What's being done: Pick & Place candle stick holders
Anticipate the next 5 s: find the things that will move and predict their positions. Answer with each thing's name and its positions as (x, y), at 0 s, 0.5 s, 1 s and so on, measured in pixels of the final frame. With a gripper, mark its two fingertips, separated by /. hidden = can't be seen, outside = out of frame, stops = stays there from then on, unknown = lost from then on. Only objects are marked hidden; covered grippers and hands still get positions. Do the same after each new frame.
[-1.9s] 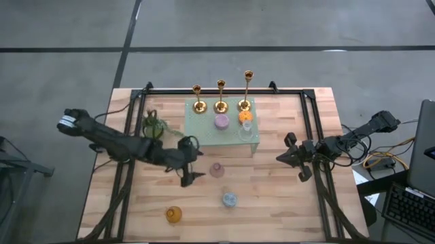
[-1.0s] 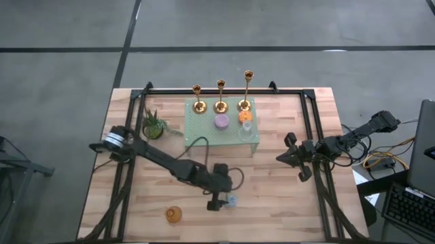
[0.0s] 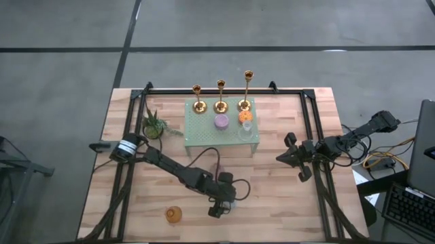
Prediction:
blue patterned candle tin: (230, 200) (230, 199) (226, 195) (213, 151) (202, 123) (200, 119) stops
robot's left gripper: (234, 192)/(229, 209) (234, 192)/(230, 206) (232, 188)/(228, 203) (215, 139)/(216, 155) (199, 111)/(205, 123) (196, 111)/(204, 121) (196, 111)/(205, 124) (197, 108)/(205, 122) (205, 148)/(209, 165) (205, 158)/(210, 174) (213, 162)/(219, 177)

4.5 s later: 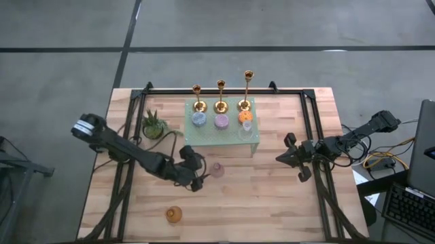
pink glass candlestick holder: (217, 170) (217, 170) (217, 170) (217, 169) (219, 166) (220, 156) (221, 137) stops
robot's left gripper: (205, 158)/(210, 174) (213, 162)/(219, 177) (217, 162)/(221, 174) (218, 165)/(220, 171) (222, 167)/(223, 173) (221, 148)/(222, 154) (221, 131)/(223, 136) (222, 127)/(224, 133) (222, 125)/(224, 131) (222, 122)/(226, 132) (221, 118)/(225, 129)

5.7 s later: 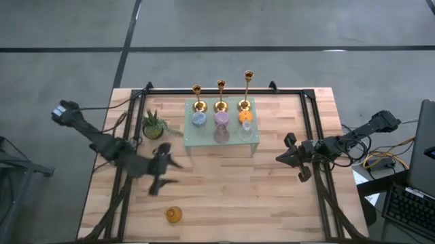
amber glass candlestick holder: (173, 214) (173, 214) (173, 214) (174, 213) (175, 209) (179, 194) (187, 161) (198, 139) (200, 133) stops
robot's left gripper: (183, 168)/(181, 181) (158, 194)/(155, 206) (164, 208)/(163, 220) (173, 209)/(171, 221) (175, 206)/(174, 216) (181, 193)/(183, 200) (187, 154)/(191, 160) (199, 124)/(203, 130) (199, 123)/(203, 128) (205, 124)/(208, 130) (202, 122)/(208, 130)

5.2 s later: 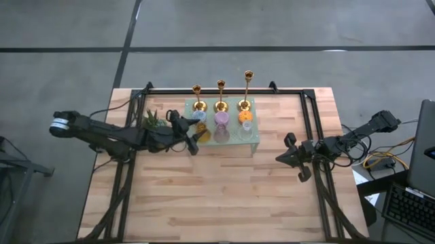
robot's left gripper: (200, 119)/(206, 129) (192, 115)/(197, 125) (191, 154)/(191, 154) (177, 160)/(177, 160) (167, 155)/(167, 155) (166, 155)/(166, 155) (167, 151)/(167, 151) stops
robot's right gripper: (276, 159)/(276, 159) (276, 159)/(276, 159) (276, 159)/(276, 159) (276, 159)/(276, 159) (276, 159)/(276, 159) (276, 159)/(276, 159) (273, 169)/(273, 169) (270, 153)/(270, 153) (274, 146)/(274, 146) stops

